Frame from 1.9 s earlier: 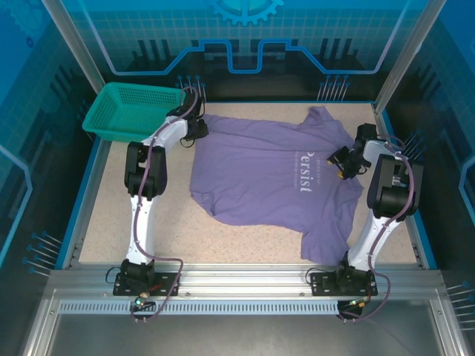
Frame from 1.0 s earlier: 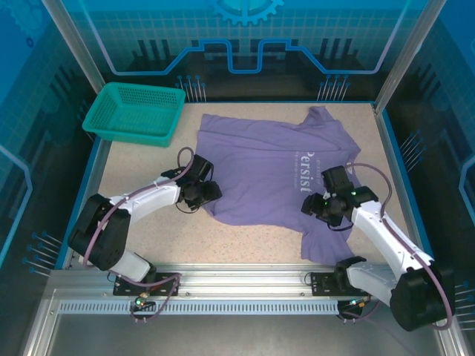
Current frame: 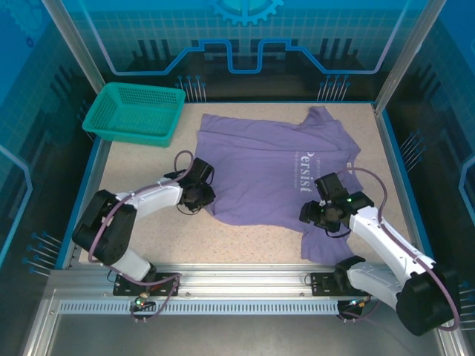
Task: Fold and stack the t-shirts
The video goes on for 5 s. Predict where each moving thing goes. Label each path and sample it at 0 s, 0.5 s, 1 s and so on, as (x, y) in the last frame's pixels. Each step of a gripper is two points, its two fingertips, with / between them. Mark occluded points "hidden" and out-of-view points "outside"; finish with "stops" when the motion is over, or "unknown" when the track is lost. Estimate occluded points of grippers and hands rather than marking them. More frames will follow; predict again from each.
robot's left gripper: (205, 202)/(208, 201) (185, 230)/(189, 227) (173, 235)/(185, 223) (171, 237)/(183, 226) (172, 235)/(183, 227) (177, 226)/(188, 218) (177, 222)/(187, 215) (180, 221)/(184, 218) (179, 222)/(180, 221) (179, 217)/(179, 216) (185, 185)/(185, 185)
robot's right gripper: (305, 217)/(320, 223) (322, 227)/(335, 237) (332, 239)/(342, 251) (315, 250)/(327, 259) (300, 260)/(313, 265) (294, 258)/(303, 261) (297, 259)/(307, 262) (300, 261)/(301, 261) (299, 255)/(299, 255) (296, 242)/(296, 242) (300, 202)/(300, 202)

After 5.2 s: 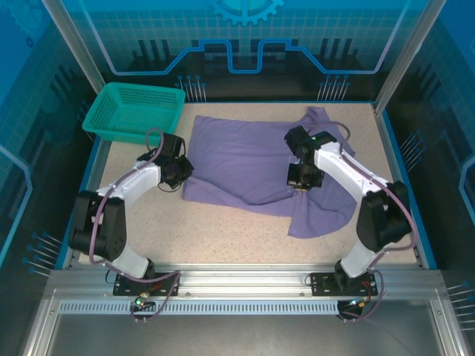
purple t-shirt: (273, 168) (274, 163) (274, 163) (274, 163) (271, 163) (267, 163) (264, 162) (260, 162) stops
robot's left gripper: (186, 175)/(187, 174) (187, 160)/(189, 159) (182, 163)/(196, 152) (200, 178)/(213, 171) (193, 186)/(207, 178) (185, 187)/(199, 179) (183, 188)/(197, 180) (179, 190)/(194, 181) (175, 185)/(192, 173) (179, 172)/(194, 161) (189, 192)/(203, 184)
robot's right gripper: (300, 189)/(301, 189) (299, 177)/(300, 177) (291, 169)/(306, 175) (276, 218)/(288, 216) (280, 220)/(287, 219) (280, 216)/(281, 216) (308, 181)/(308, 181) (313, 162)/(313, 162) (320, 163)/(332, 167) (297, 176)/(313, 182) (288, 201)/(305, 209)

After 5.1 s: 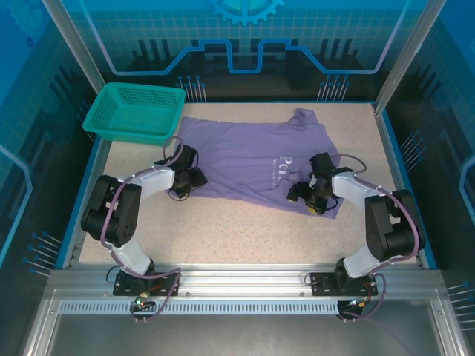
purple t-shirt: (260, 163) (259, 165) (258, 180) (258, 180) (258, 180) (255, 183) (251, 189) (246, 195) (242, 202) stops
robot's left gripper: (187, 191)/(200, 183) (181, 196)/(195, 187) (169, 216)/(184, 206) (159, 200)/(175, 187) (197, 196)/(203, 193) (203, 211)/(211, 208) (188, 233)/(197, 230) (177, 217)/(194, 208) (161, 178)/(170, 163) (154, 176)/(161, 160) (150, 167)/(157, 152)
robot's right gripper: (291, 200)/(309, 209) (303, 197)/(319, 211) (307, 212)/(325, 227) (315, 193)/(334, 207) (274, 204)/(285, 207) (254, 221)/(265, 222) (246, 239)/(258, 239) (240, 228)/(260, 227) (275, 129)/(286, 137) (270, 130)/(279, 137) (274, 138)/(281, 144)

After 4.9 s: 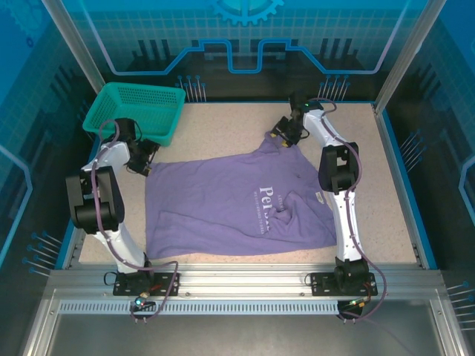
robot's left gripper: (150, 169)/(157, 152) (149, 168)/(157, 153) (150, 168)/(157, 155) (149, 170)/(156, 157) (145, 178)/(152, 162) (142, 183)/(149, 165) (145, 177)/(148, 163) (148, 171)/(151, 159) stops
robot's right gripper: (273, 137)/(281, 143) (273, 135)/(278, 140) (274, 139)/(276, 140) (275, 140)/(275, 140) (277, 129)/(277, 130) (279, 135)/(279, 136) (281, 134)/(281, 134) (279, 131)/(284, 136) (276, 140)/(280, 144) (275, 140)/(279, 144) (274, 139)/(277, 142)

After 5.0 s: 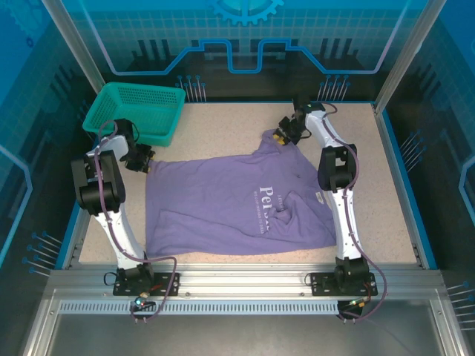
robot's left gripper: (149, 169)/(152, 161) (149, 169)/(153, 161) (150, 170)/(153, 162) (152, 163)/(152, 162) (150, 158)/(150, 157) (148, 167)/(154, 156) (147, 169)/(151, 159) (149, 167)/(153, 161) (150, 165)/(150, 165) (147, 164)/(147, 164) (147, 192)/(147, 192)
robot's right gripper: (274, 139)/(277, 141) (273, 138)/(275, 140) (272, 138)/(273, 138) (277, 135)/(277, 135) (284, 138)/(284, 138) (286, 150)/(286, 151) (287, 149)/(287, 149) (287, 149)/(287, 149) (287, 148)/(287, 149) (298, 150)/(298, 150) (304, 165)/(304, 165)

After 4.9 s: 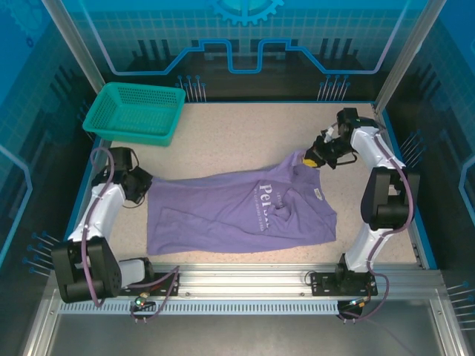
robot's left gripper: (147, 186)/(147, 186) (146, 208)/(146, 208) (139, 200)/(147, 187) (233, 171)/(245, 167) (289, 186)/(303, 188) (290, 193)/(302, 195) (289, 193)/(295, 195) (290, 193)/(291, 193) (290, 189)/(290, 189) stops
robot's right gripper: (303, 162)/(304, 162) (306, 177)/(306, 177) (312, 183)/(320, 192) (304, 175)/(312, 183) (299, 170)/(304, 177) (298, 171)/(302, 177) (300, 173)/(301, 174) (300, 172)/(303, 176) (302, 169)/(307, 175) (299, 174)/(303, 179) (300, 175)/(300, 175)

